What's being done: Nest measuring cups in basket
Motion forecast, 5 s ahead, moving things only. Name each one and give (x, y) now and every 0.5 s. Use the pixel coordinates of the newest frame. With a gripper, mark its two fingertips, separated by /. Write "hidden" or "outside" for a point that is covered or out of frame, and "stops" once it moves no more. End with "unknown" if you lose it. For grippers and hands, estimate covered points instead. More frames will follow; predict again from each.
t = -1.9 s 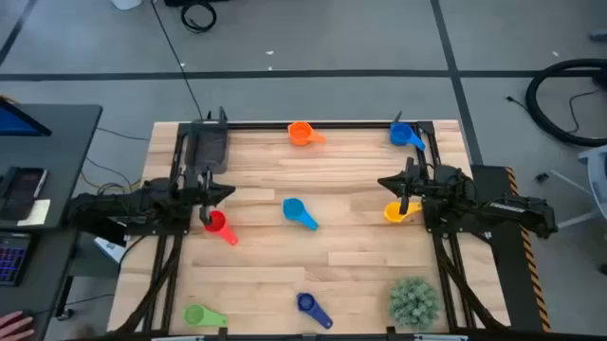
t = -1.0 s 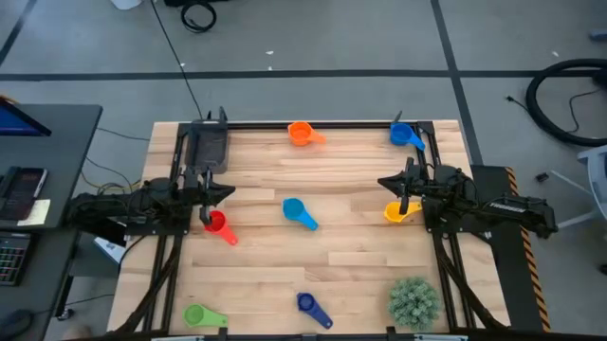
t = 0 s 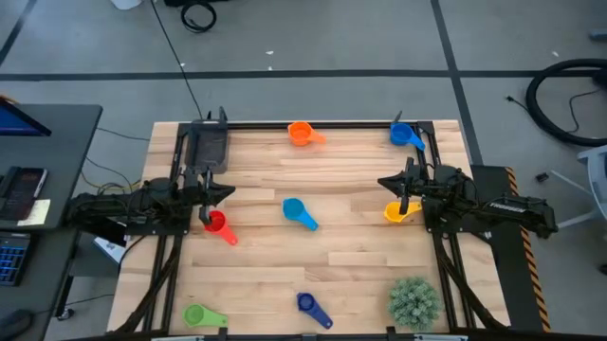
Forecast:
robot's left gripper: (236, 188)/(236, 189) (236, 187)/(236, 187) (228, 165)/(228, 166) (245, 141)/(245, 142) (239, 135)/(239, 135) (239, 135)/(239, 135) (238, 133)/(241, 136) (248, 132)/(253, 139) (270, 129)/(276, 134) (295, 138)/(297, 146) (297, 132)/(298, 140)
robot's right gripper: (378, 180)/(378, 179) (378, 180)/(378, 179) (378, 180)/(378, 179) (378, 179)/(378, 178) (382, 168)/(382, 167) (387, 159)/(387, 158) (392, 149)/(394, 145) (395, 138)/(399, 132) (402, 112)/(408, 106) (408, 104)/(413, 98) (404, 105)/(409, 99)

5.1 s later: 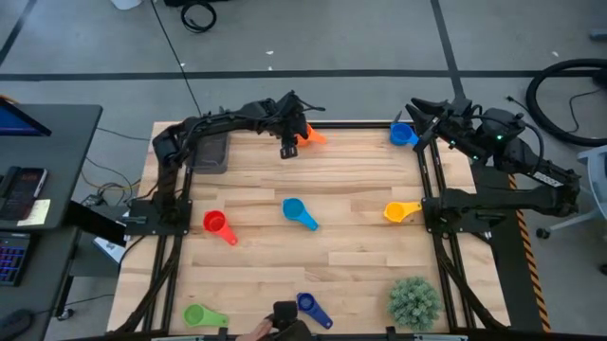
orange measuring cup: (304, 134) (304, 134) (304, 134) (303, 134) (304, 143) (305, 157) (306, 170) stops
robot's left gripper: (296, 134)/(297, 141) (298, 137)/(298, 144) (299, 133)/(299, 140) (298, 137)/(298, 143) (295, 144)/(295, 147) (293, 161)/(293, 162) (303, 183)/(303, 184) (303, 180)/(303, 185) (302, 179)/(303, 184) (305, 165)/(307, 171) (305, 133)/(308, 139)
robot's right gripper: (404, 105)/(409, 99) (404, 105)/(410, 99) (405, 104)/(410, 99) (405, 104)/(411, 98) (405, 104)/(411, 98) (405, 104)/(411, 98) (403, 108)/(409, 102) (403, 109)/(409, 103) (402, 110)/(410, 102) (402, 117)/(409, 110) (395, 128)/(403, 124)

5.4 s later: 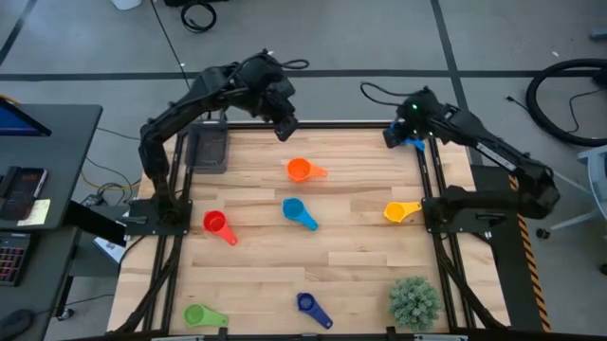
royal blue measuring cup: (405, 135) (405, 135) (407, 138) (410, 141) (410, 139) (410, 138) (410, 137) (405, 136) (382, 138) (349, 146) (315, 155)
robot's left gripper: (293, 116)/(297, 122) (292, 115)/(296, 121) (292, 115)/(296, 121) (292, 115)/(296, 120) (292, 115)/(296, 120) (292, 115)/(296, 120) (292, 115)/(296, 121) (292, 115)/(296, 121) (284, 116)/(289, 122) (254, 102)/(260, 109) (241, 103)/(246, 109)
robot's right gripper: (389, 131)/(396, 128) (390, 137)/(397, 134) (391, 143)/(398, 139) (394, 140)/(400, 136) (393, 138)/(399, 135) (396, 137)/(399, 135) (397, 136)/(398, 136) (394, 139)/(394, 139) (359, 143)/(359, 143) (322, 153)/(322, 152) (300, 165)/(300, 165)

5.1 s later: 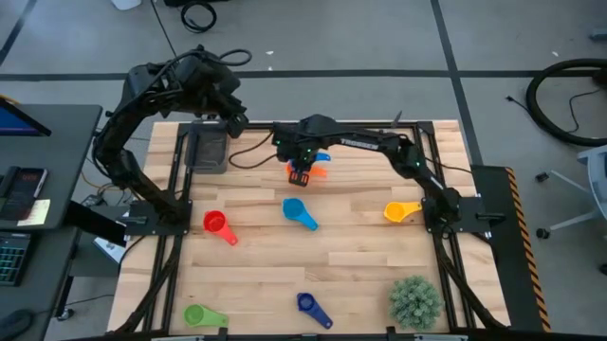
robot's left gripper: (240, 103)/(246, 109) (240, 103)/(246, 110) (240, 103)/(246, 110) (238, 105)/(244, 112) (228, 106)/(234, 112) (212, 133)/(217, 138) (204, 186)/(212, 188) (217, 211)/(224, 210) (222, 220)/(230, 220) (206, 231)/(212, 235) (208, 228)/(212, 234)
robot's right gripper: (299, 168)/(300, 168) (300, 174)/(300, 173) (301, 176)/(302, 173) (300, 175)/(300, 168) (314, 148)/(314, 141) (360, 116)/(361, 108) (384, 108)/(385, 100) stops

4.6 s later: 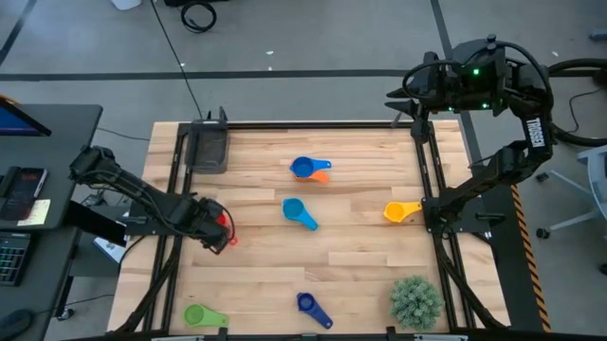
red measuring cup: (219, 226) (219, 226) (220, 228) (220, 228) (219, 227) (219, 226) (222, 223) (244, 197) (278, 157) (309, 150) (310, 161)
robot's left gripper: (206, 231)/(212, 236) (208, 228)/(212, 234) (210, 228)/(211, 236) (215, 230)/(214, 238) (209, 230)/(210, 238) (211, 230)/(210, 237) (211, 234)/(211, 236) (239, 210)/(240, 210) (277, 162)/(277, 163) (304, 162)/(304, 163) (304, 172)/(305, 173)

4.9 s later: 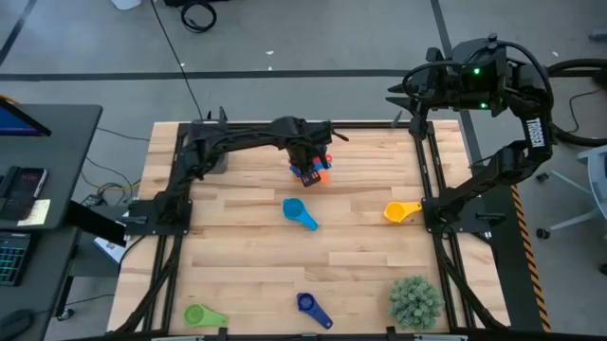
red measuring cup: (311, 160) (306, 166) stops
turquoise measuring cup: (299, 213) (299, 213) (299, 213) (299, 213) (299, 213) (299, 213) (299, 213) (299, 213) (299, 213) (299, 213) (306, 200)
robot's left gripper: (306, 170)/(306, 171) (303, 175)/(303, 176) (300, 173)/(303, 178) (302, 155)/(304, 160) (273, 138)/(277, 144) (258, 139)/(261, 145) (263, 170)/(264, 177) (282, 202)/(281, 209) (290, 216)/(287, 222) (291, 218)/(288, 223) (296, 217)/(293, 223)
robot's right gripper: (386, 99)/(388, 91) (386, 100)/(388, 91) (387, 101)/(389, 92) (384, 112)/(385, 104) (380, 137)/(380, 130) (368, 151)/(369, 145) (368, 153)/(368, 146) (369, 147)/(369, 140) (370, 141)/(371, 135) stops

